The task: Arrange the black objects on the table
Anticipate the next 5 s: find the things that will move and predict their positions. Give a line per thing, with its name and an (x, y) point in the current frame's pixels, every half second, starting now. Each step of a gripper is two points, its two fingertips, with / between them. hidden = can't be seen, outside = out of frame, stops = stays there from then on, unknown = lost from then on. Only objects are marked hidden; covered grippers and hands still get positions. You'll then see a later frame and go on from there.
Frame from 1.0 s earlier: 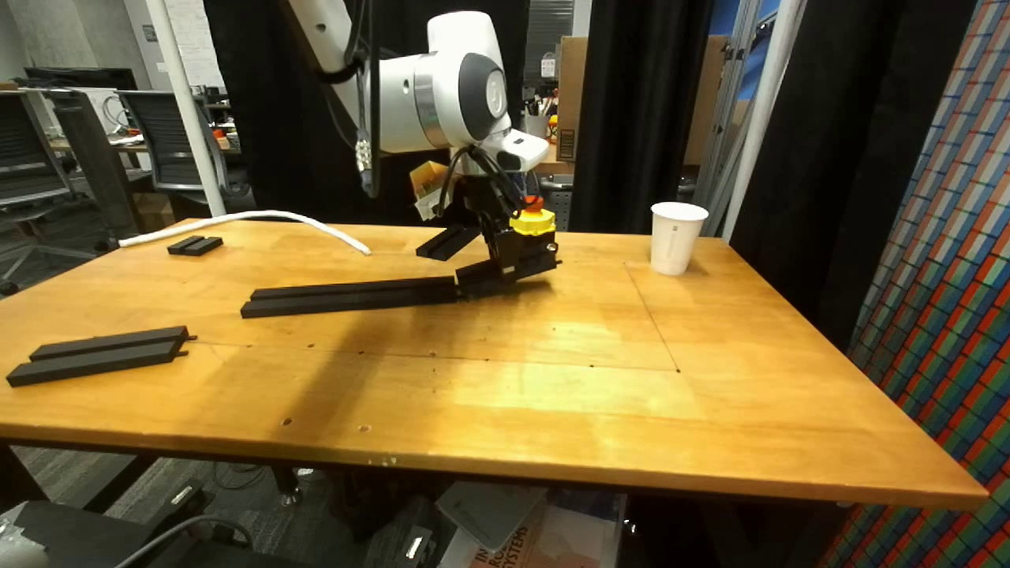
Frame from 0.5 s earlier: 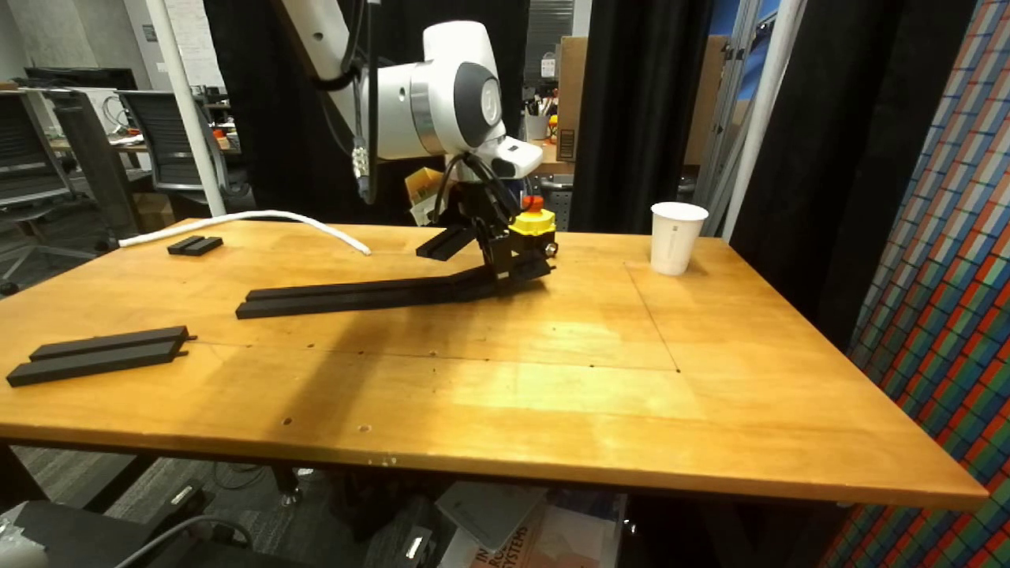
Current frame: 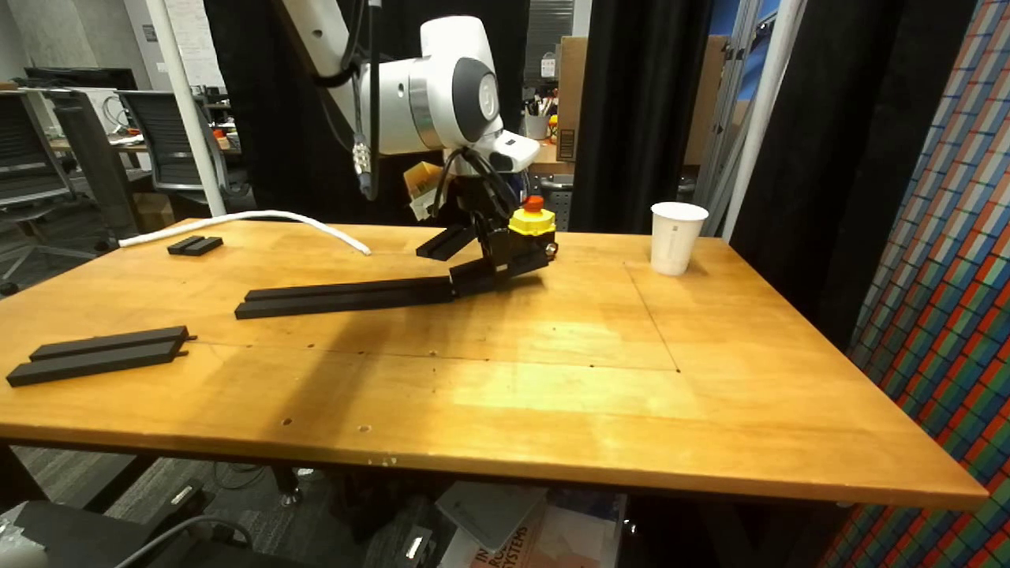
short black track piece: (497, 270) (497, 268) (497, 269) (497, 271) (496, 275) (491, 280) (484, 284) stops
long black track piece: (344, 297) (344, 297) (344, 297) (343, 297) (340, 297) (335, 297) (327, 298) stops
gripper: (503, 281)/(492, 263) (501, 279)/(490, 261) (502, 280)/(491, 262) (502, 282)/(491, 265) (502, 285)/(491, 268) (497, 291)/(486, 273) (488, 298)/(480, 279) stops

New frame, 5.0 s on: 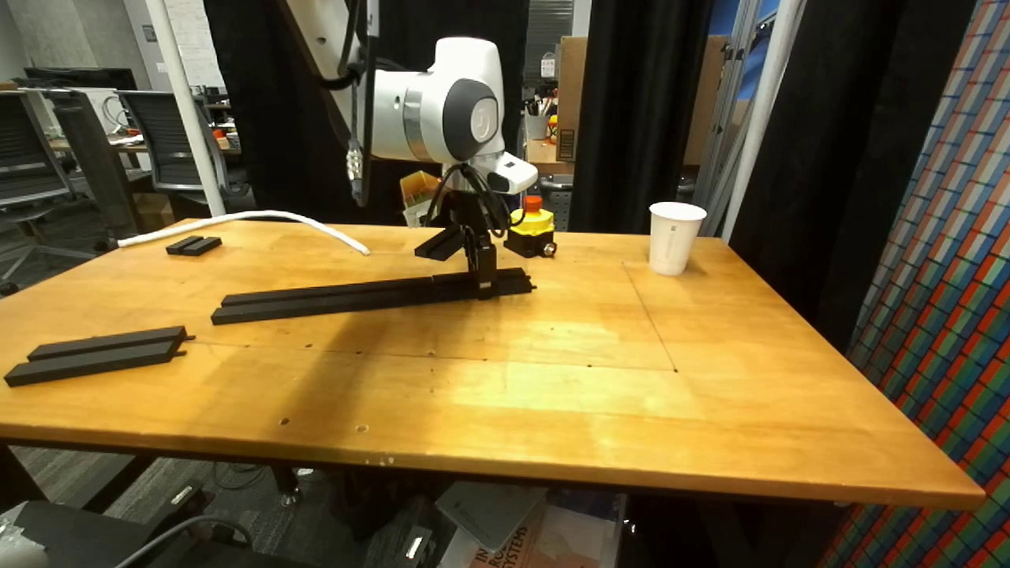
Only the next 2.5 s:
gripper: (485, 298)/(476, 279) (474, 304)/(463, 280) (459, 291)/(442, 269) (460, 208)/(431, 202) (431, 121)/(381, 124) (471, 86)/(399, 87)

